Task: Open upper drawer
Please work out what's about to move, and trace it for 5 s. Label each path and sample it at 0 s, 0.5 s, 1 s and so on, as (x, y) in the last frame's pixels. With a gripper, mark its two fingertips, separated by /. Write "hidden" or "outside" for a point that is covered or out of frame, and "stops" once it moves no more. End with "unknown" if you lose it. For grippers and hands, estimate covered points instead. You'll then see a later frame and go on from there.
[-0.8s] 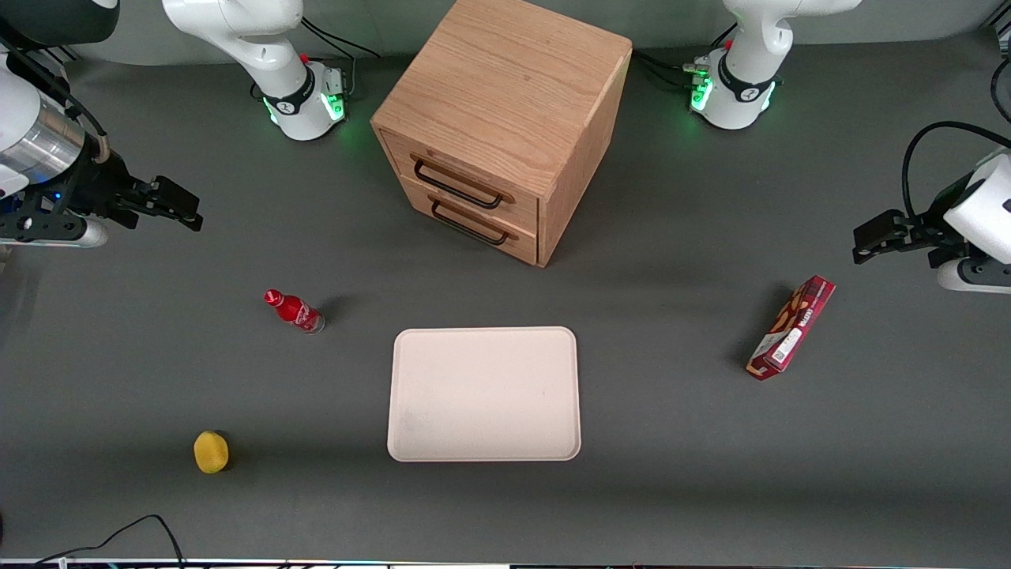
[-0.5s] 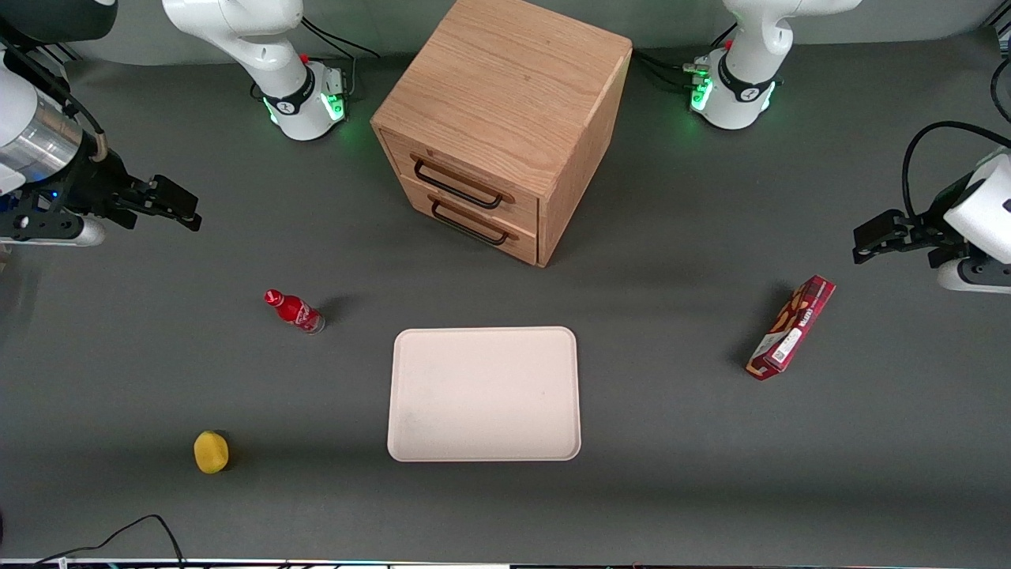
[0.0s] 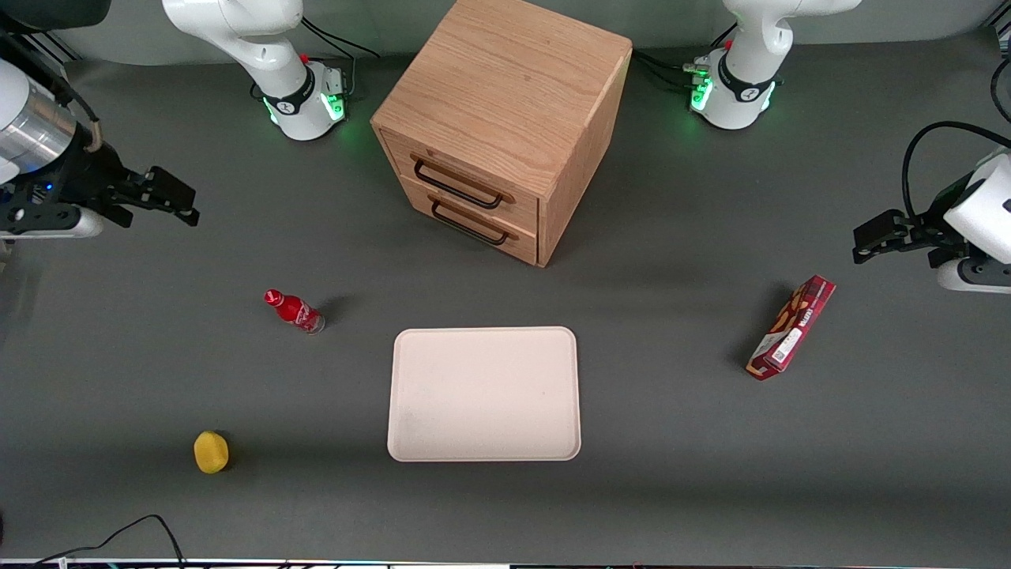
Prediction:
upper wooden drawer: (493, 126) (493, 126) (493, 126) (493, 126) (493, 126) (493, 126) (493, 126) (486, 138) (467, 169) (448, 204) (430, 234)
gripper: (133, 222)/(194, 221) (245, 188)/(304, 168) (346, 212)/(382, 166) (402, 226)/(427, 179) (430, 227)/(454, 182) (432, 233)/(455, 190) (434, 232)/(457, 189) (432, 239)/(454, 196) (411, 281)/(436, 240) (382, 325)/(406, 281) (354, 359)/(376, 313)

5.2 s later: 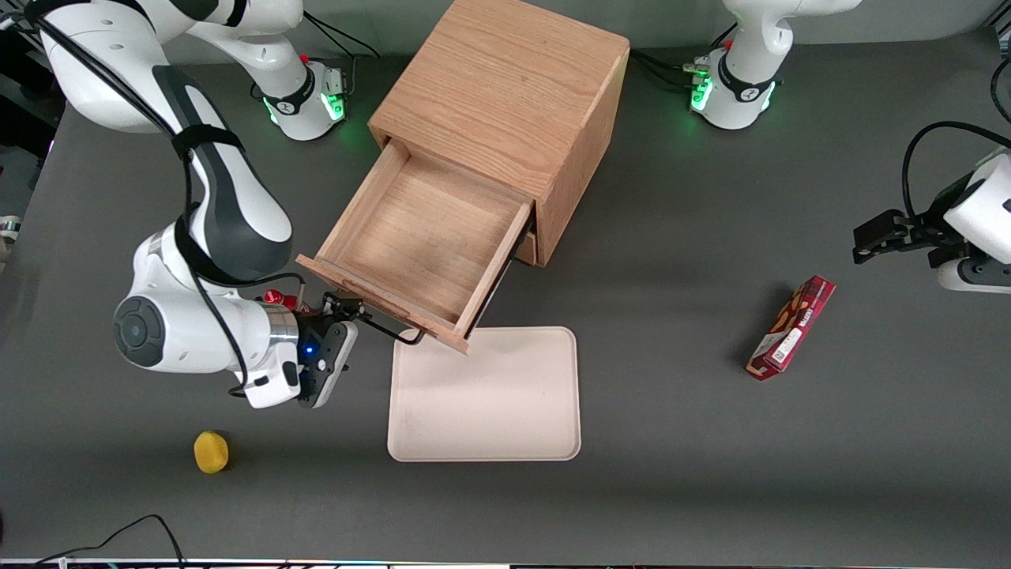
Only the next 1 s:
gripper: (345, 365)/(367, 318) (307, 329)/(351, 289) (170, 246)/(235, 240)

